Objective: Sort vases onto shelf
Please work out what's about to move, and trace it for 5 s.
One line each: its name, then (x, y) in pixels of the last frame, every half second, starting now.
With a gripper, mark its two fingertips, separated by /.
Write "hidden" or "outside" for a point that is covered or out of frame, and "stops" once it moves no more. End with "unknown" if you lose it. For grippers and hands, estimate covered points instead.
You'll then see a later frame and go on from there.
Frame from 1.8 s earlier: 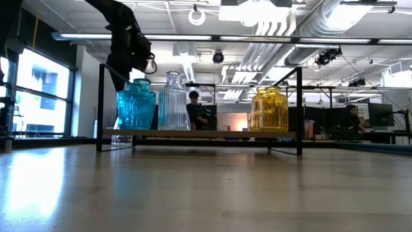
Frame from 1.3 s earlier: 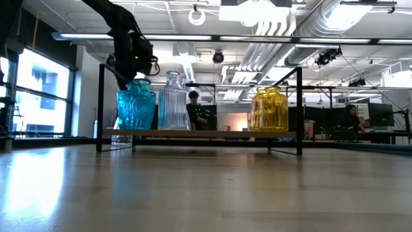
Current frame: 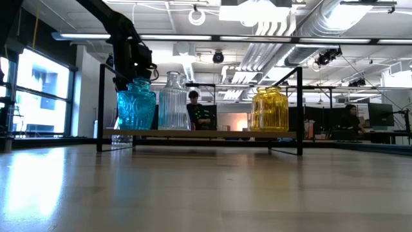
clear tapered glass vase: (122, 120) (120, 120) (115, 114) (111, 102) (103, 88) (111, 66) (131, 47) (165, 35) (197, 28) (214, 31) (221, 50)
robot's left gripper: (127, 108)/(128, 106) (123, 107)/(123, 106) (117, 101)/(118, 99) (111, 85)/(112, 83) (102, 74)/(104, 71) (109, 49)/(111, 47) (123, 29)/(126, 26) (156, 18)/(158, 14) (187, 12)/(189, 7) (208, 4)/outside (215, 27)/(216, 19)

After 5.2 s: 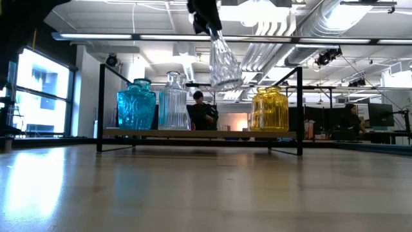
clear tapered glass vase: (223, 61) (216, 77) (207, 88) (206, 90) (206, 91) (207, 92) (207, 92) (207, 98) (206, 101) stops
robot's left gripper: (218, 39)/(219, 32) (216, 60)/(216, 55) (209, 65)/(210, 60) (207, 67)/(209, 62) (207, 69)/(209, 64) (207, 69)/(209, 63) (208, 69)/(209, 63) (209, 71)/(211, 66) (208, 79)/(210, 75) (208, 80)/(209, 75) (207, 79)/(209, 71)

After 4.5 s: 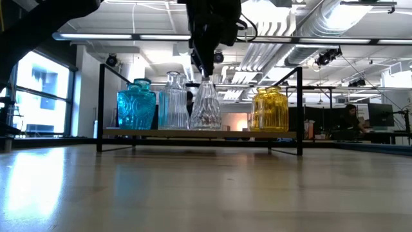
robot's left gripper: (208, 80)/(209, 75) (207, 79)/(209, 71) (204, 68)/(206, 60) (207, 64)/(210, 58) (208, 64)/(208, 63) (208, 65)/(208, 65) (206, 66)/(206, 66) (206, 77)/(206, 77) (206, 76)/(206, 76) (204, 75)/(204, 75) (201, 71)/(201, 71)

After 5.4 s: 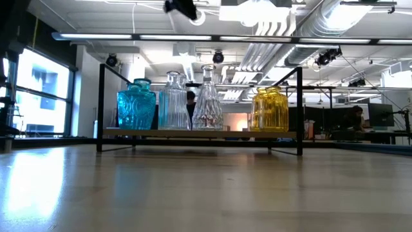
robot's left gripper: (195, 22)/(195, 21) outside outside outside outside outside outside outside outside stops
robot's right gripper: outside (305, 6)/(305, 18) outside outside outside outside outside outside outside outside outside

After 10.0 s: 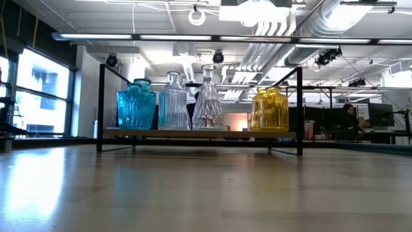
blue diamond-pattern glass vase: hidden hidden hidden hidden (205, 6) (187, 13) (185, 9) (192, 26) (222, 62) (264, 76) (277, 103)
robot's right gripper: outside outside outside outside outside outside outside outside (224, 18)/(224, 18) (269, 35)/(269, 35) (280, 60)/(280, 60)

